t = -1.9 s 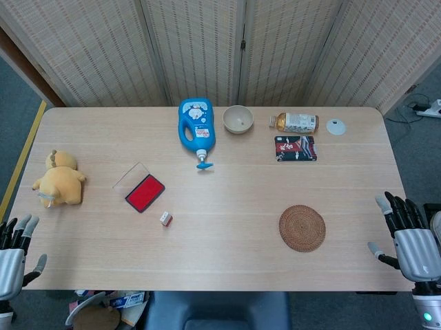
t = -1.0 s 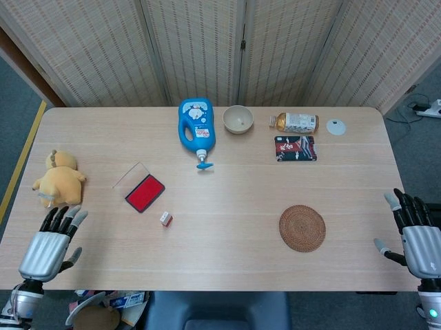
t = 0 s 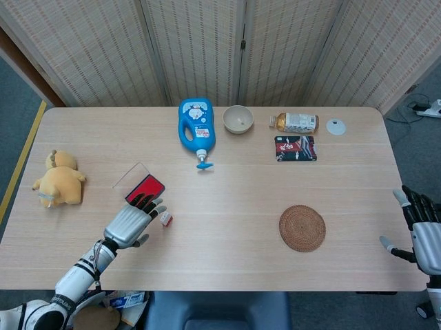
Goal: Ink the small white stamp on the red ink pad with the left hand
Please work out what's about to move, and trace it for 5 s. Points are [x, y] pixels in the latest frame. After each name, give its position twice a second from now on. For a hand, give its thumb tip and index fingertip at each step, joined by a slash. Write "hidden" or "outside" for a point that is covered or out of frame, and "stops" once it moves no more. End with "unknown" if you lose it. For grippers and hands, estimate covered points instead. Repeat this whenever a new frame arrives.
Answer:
left robot hand: [147, 235]/[165, 208] [158, 230]/[174, 205] [156, 229]/[172, 206] [156, 228]/[172, 207] [156, 227]/[170, 208] [156, 227]/[169, 209] [157, 227]/[169, 210] [158, 226]/[168, 212] [158, 226]/[167, 214] stops

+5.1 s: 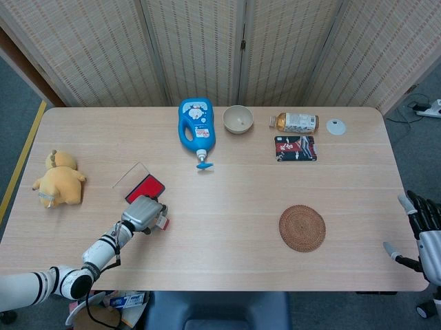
small white stamp: [163, 223] [156, 213] [152, 203] [148, 197] [144, 194] [143, 193] [143, 194] [144, 195] [144, 196] [142, 198] [135, 208]
left robot hand: [157, 226]/[164, 215] [151, 217]/[158, 206] [146, 206]/[154, 196] [143, 201]/[150, 189] [139, 198]/[147, 186] [138, 197]/[146, 186] [139, 198]/[146, 187] [139, 200]/[146, 188] [139, 201]/[147, 188] [138, 204]/[146, 191] [130, 214]/[139, 200]
right robot hand: [385, 243]/[400, 196] [390, 239]/[407, 192] [396, 235]/[416, 188] [396, 232]/[418, 186] [397, 232]/[417, 184] [396, 232]/[416, 184] [395, 233]/[416, 185] [394, 233]/[414, 186] [394, 234]/[413, 187] [390, 237]/[408, 189] [383, 243]/[397, 196]

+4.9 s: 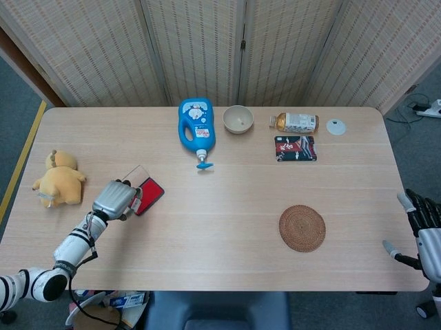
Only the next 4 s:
small white stamp: [136, 205] [131, 220] [131, 221] [130, 224] stops
left robot hand: [132, 211]/[140, 197] [126, 227]/[133, 212] [127, 228]/[134, 214] [125, 230]/[131, 216] [125, 232]/[131, 218] [123, 233]/[130, 219] [121, 231]/[132, 197] [68, 243]/[62, 205] [40, 251]/[25, 211]
right robot hand: [385, 241]/[399, 195] [377, 249]/[387, 201] [375, 250]/[385, 204] [372, 252]/[381, 205] [372, 252]/[381, 206] [371, 252]/[380, 206] [373, 252]/[383, 206] [380, 245]/[392, 199] [381, 241]/[394, 194]

